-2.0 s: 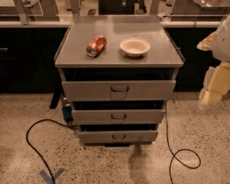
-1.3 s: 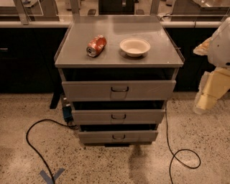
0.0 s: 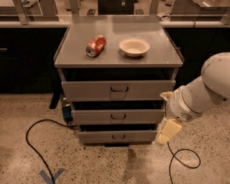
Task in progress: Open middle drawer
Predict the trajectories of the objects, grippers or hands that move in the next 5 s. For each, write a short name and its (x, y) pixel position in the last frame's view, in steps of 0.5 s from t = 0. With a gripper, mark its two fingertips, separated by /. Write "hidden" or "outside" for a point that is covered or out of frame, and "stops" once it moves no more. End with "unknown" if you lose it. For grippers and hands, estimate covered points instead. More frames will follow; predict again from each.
robot gripper: (158, 144)/(160, 95) (158, 145)/(160, 96) (145, 149)/(149, 102) (132, 152)/(136, 108) (127, 149)/(132, 109) (122, 146)/(128, 109) (120, 145)/(128, 110) (119, 148)/(128, 114) (117, 147)/(127, 115) (115, 144)/(125, 115) (114, 143)/(125, 115)

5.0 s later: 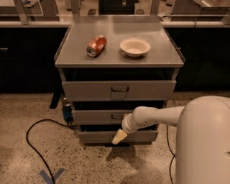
gray drawer with black handle: (118, 114) (118, 114) (118, 114) (118, 114) (118, 114) (118, 114) (118, 115) (119, 118) (119, 120) (119, 122) (119, 125)
robot gripper: (114, 143)/(125, 115) (116, 137)/(130, 111) (117, 132)/(132, 107) (117, 130)/(132, 106) (115, 130)/(129, 107) (113, 131)/(126, 107) (113, 131)/(125, 108) (113, 134)/(123, 111) (112, 138)/(123, 114) (112, 143)/(123, 119) (111, 151)/(122, 125)

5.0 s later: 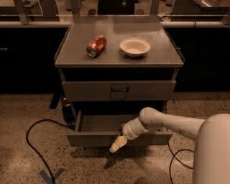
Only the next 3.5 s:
gray drawer with black handle: (119, 125) (119, 130) (119, 132) (119, 132) (120, 135) (120, 136) (120, 139) (120, 139)
robot gripper: (111, 151)/(122, 125) (110, 163)/(120, 135) (109, 169)/(120, 139) (109, 170)/(119, 140) (109, 175)/(119, 145) (109, 177)/(119, 147) (109, 183)/(119, 153) (109, 183)/(119, 153)

